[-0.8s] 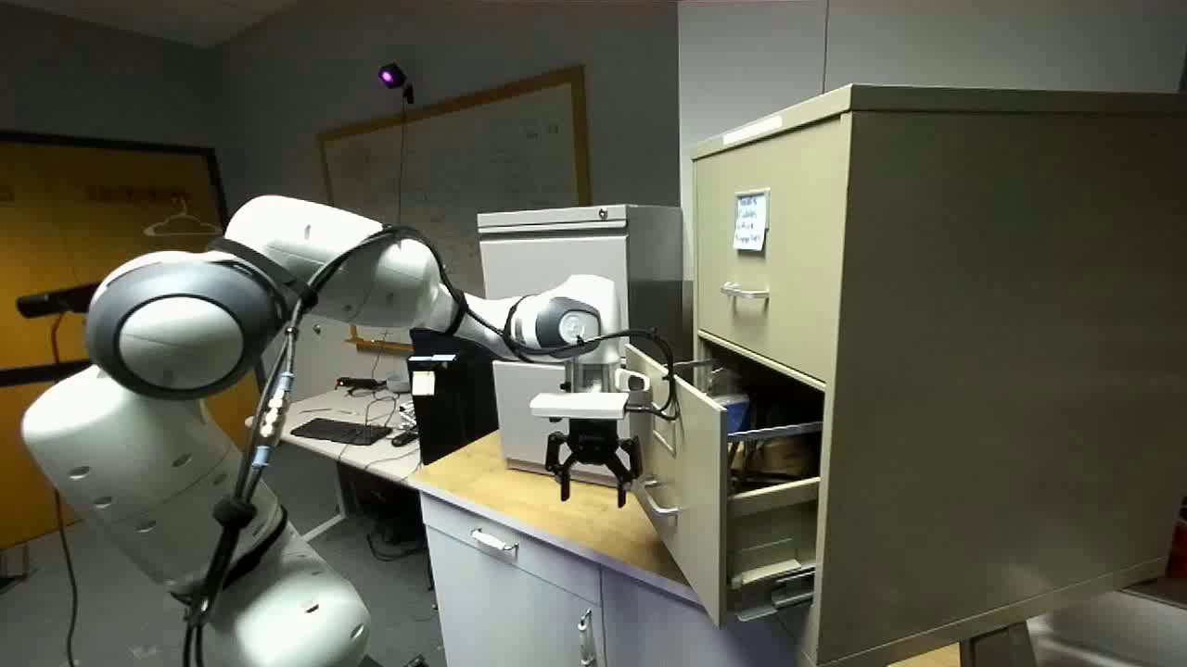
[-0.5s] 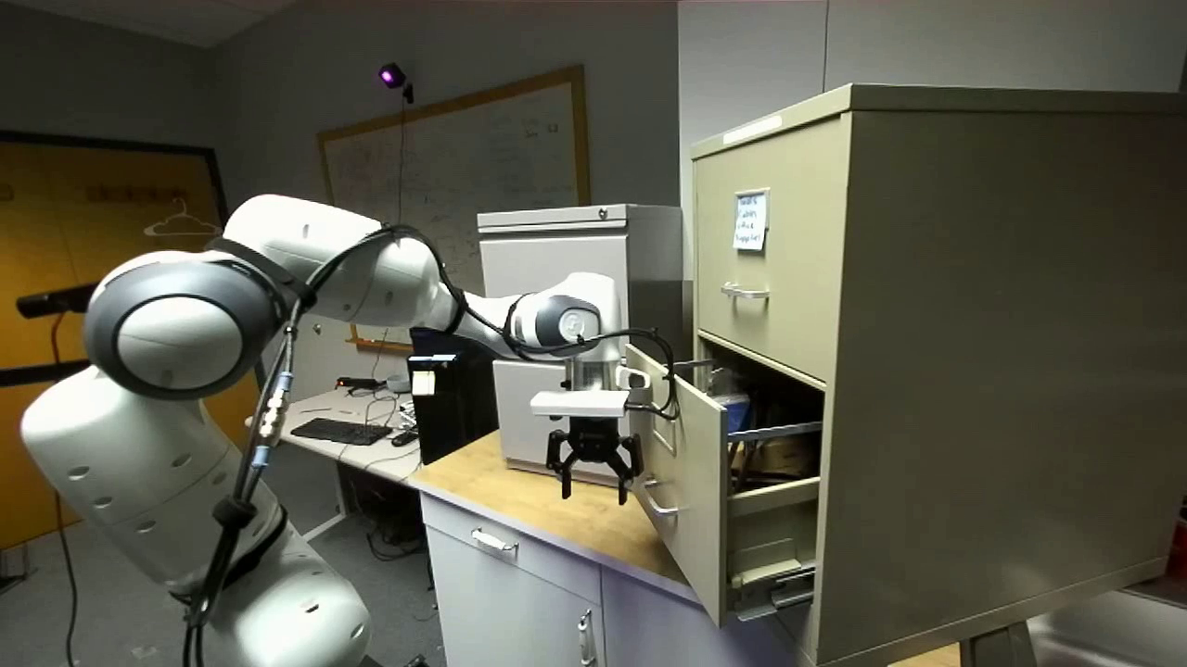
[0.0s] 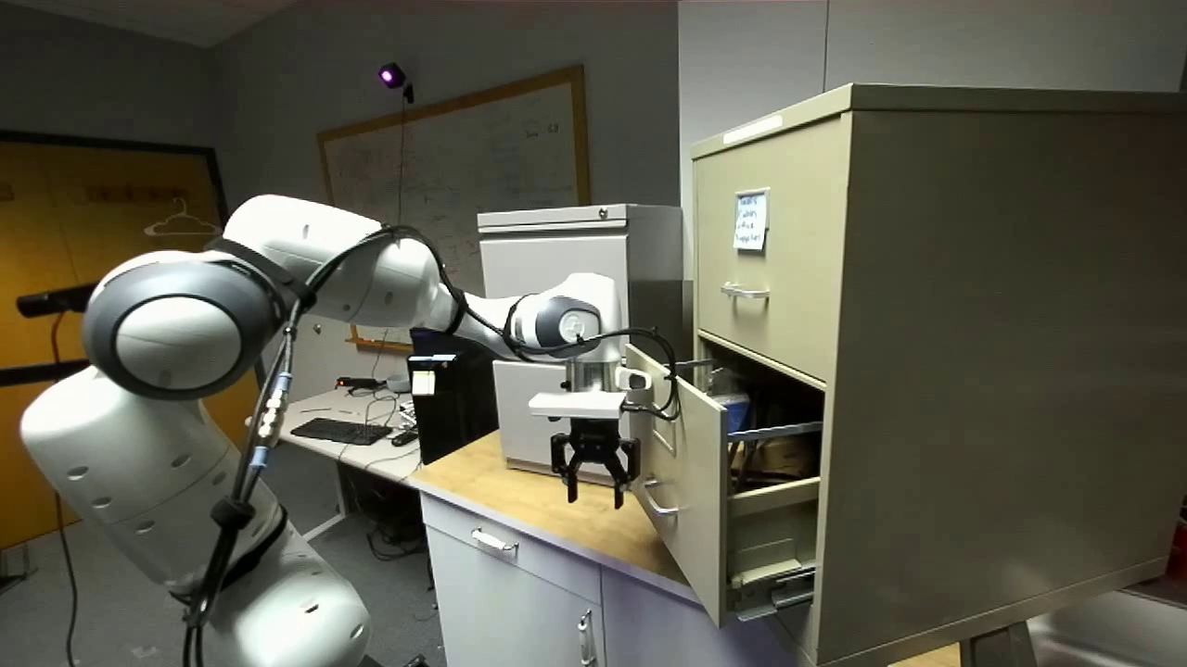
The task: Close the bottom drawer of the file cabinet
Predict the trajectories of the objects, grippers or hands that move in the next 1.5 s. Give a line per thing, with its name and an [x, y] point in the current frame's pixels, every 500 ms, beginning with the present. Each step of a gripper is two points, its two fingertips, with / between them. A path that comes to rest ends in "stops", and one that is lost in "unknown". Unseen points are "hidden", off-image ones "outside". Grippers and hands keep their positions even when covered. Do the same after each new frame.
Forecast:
black robot gripper: [571, 502]/[618, 508] [603, 478]/[614, 480] [625, 455]/[633, 454] [648, 431]/[653, 428]

